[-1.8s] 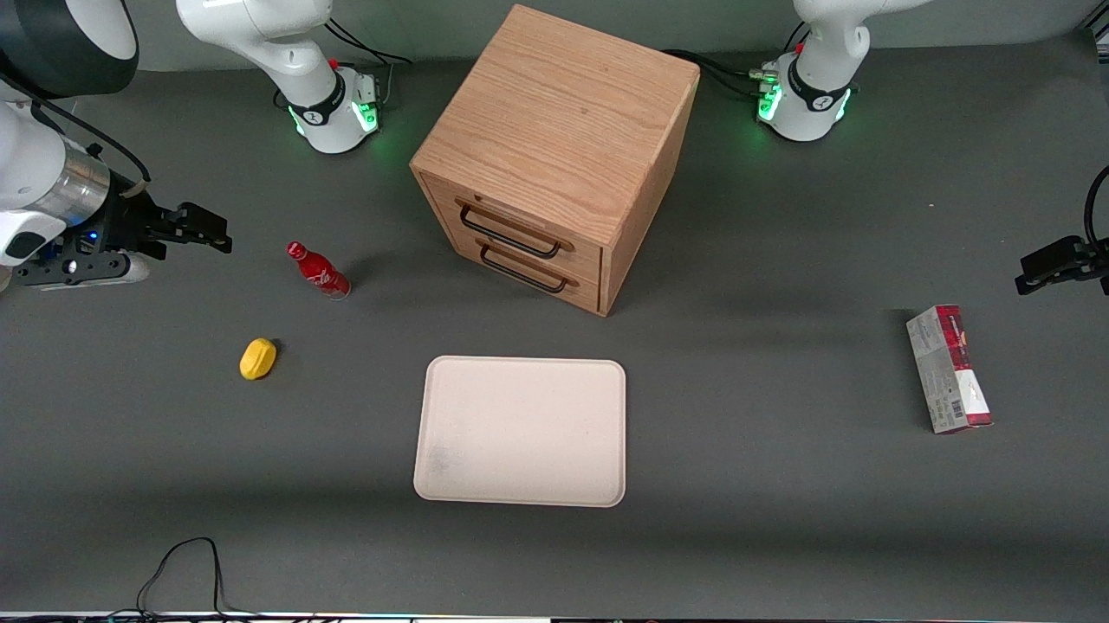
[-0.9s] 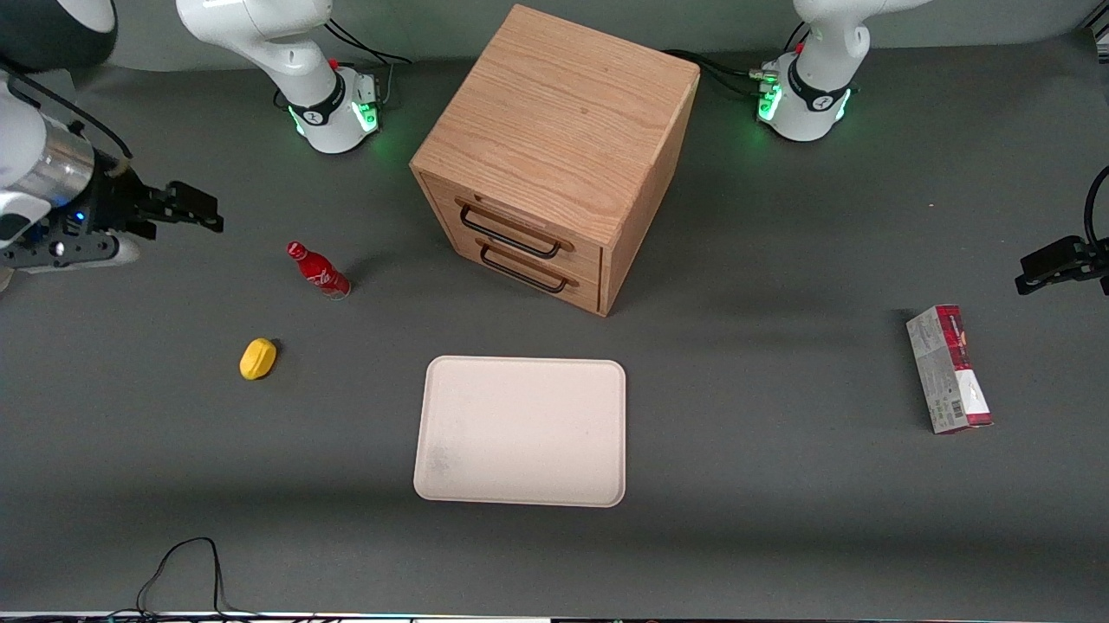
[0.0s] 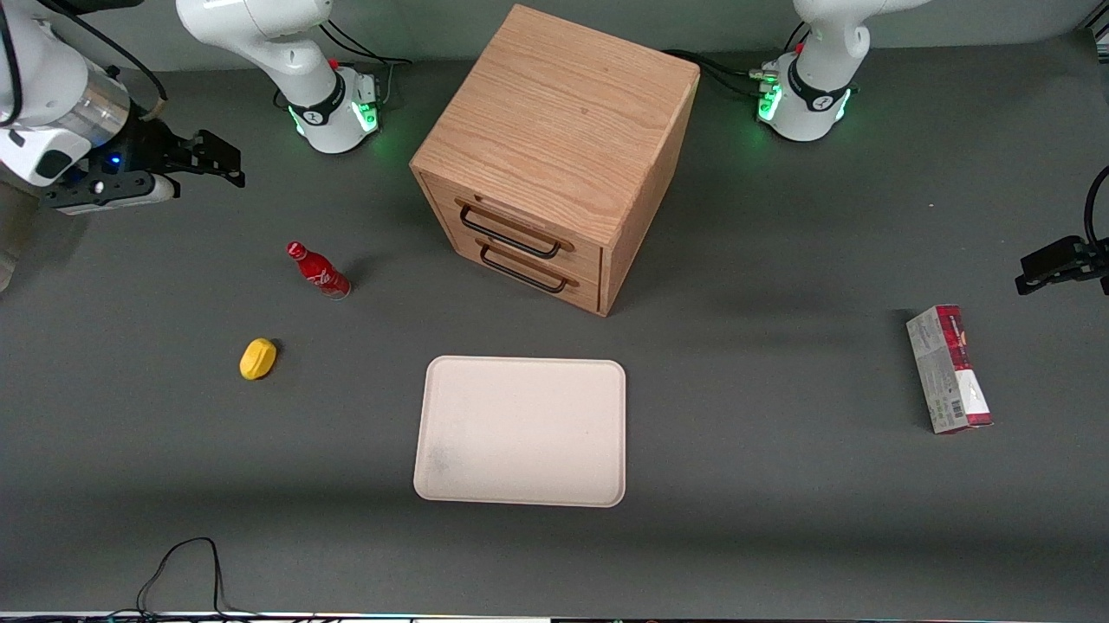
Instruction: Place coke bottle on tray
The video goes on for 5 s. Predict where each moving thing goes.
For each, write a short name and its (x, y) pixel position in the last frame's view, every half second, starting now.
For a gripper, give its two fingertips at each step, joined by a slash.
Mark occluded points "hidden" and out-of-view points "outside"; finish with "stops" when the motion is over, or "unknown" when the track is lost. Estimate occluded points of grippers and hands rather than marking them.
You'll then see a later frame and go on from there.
red coke bottle: (319, 270) (319, 270) (319, 270) (319, 270) (319, 270) (319, 270) (309, 267) (297, 264) (272, 262) (235, 281) (270, 335)
gripper: (180, 190)/(239, 181) (214, 216)/(269, 208) (256, 242)/(304, 235) (268, 251)/(315, 245) (277, 254)/(323, 248) (282, 254)/(321, 249) (295, 254)/(311, 252) (292, 255)/(308, 252) (236, 240)/(254, 238) (177, 266)/(200, 264) (222, 322)/(244, 325)

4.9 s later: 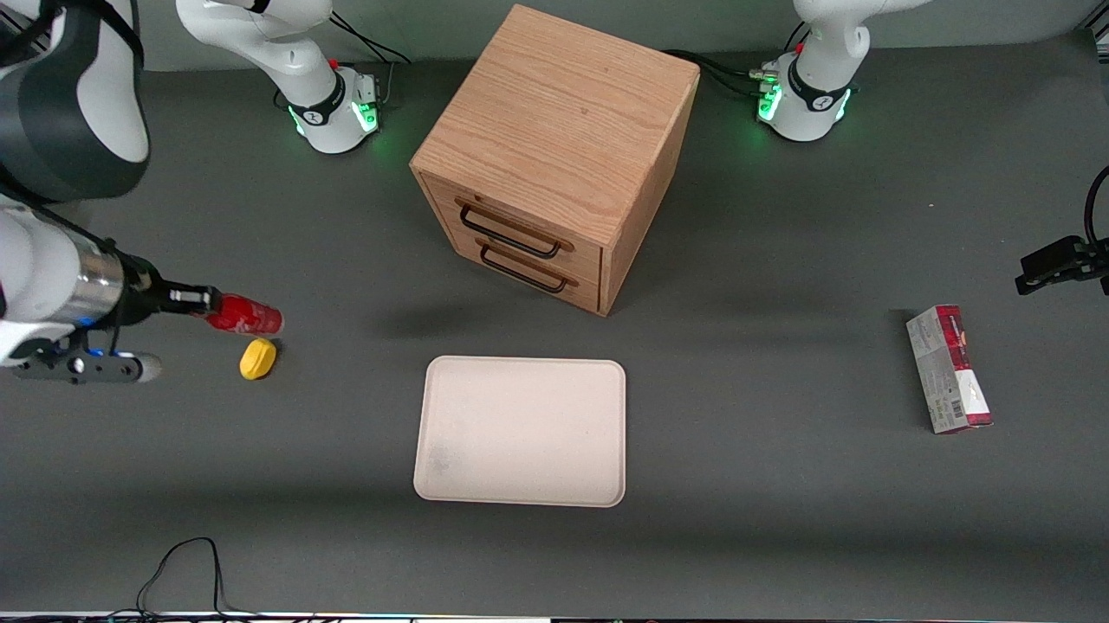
red coke bottle: (241, 315) (345, 388) (413, 436) (426, 446) stops
gripper: (195, 303)/(217, 304) (317, 382)/(336, 387) (385, 425)/(402, 430) (398, 434)/(415, 438) (406, 433)/(423, 437) (393, 432)/(432, 442) (385, 431)/(436, 444) (382, 432)/(434, 445) (311, 388)/(369, 393) (181, 278)/(240, 272) (152, 223)/(212, 215)

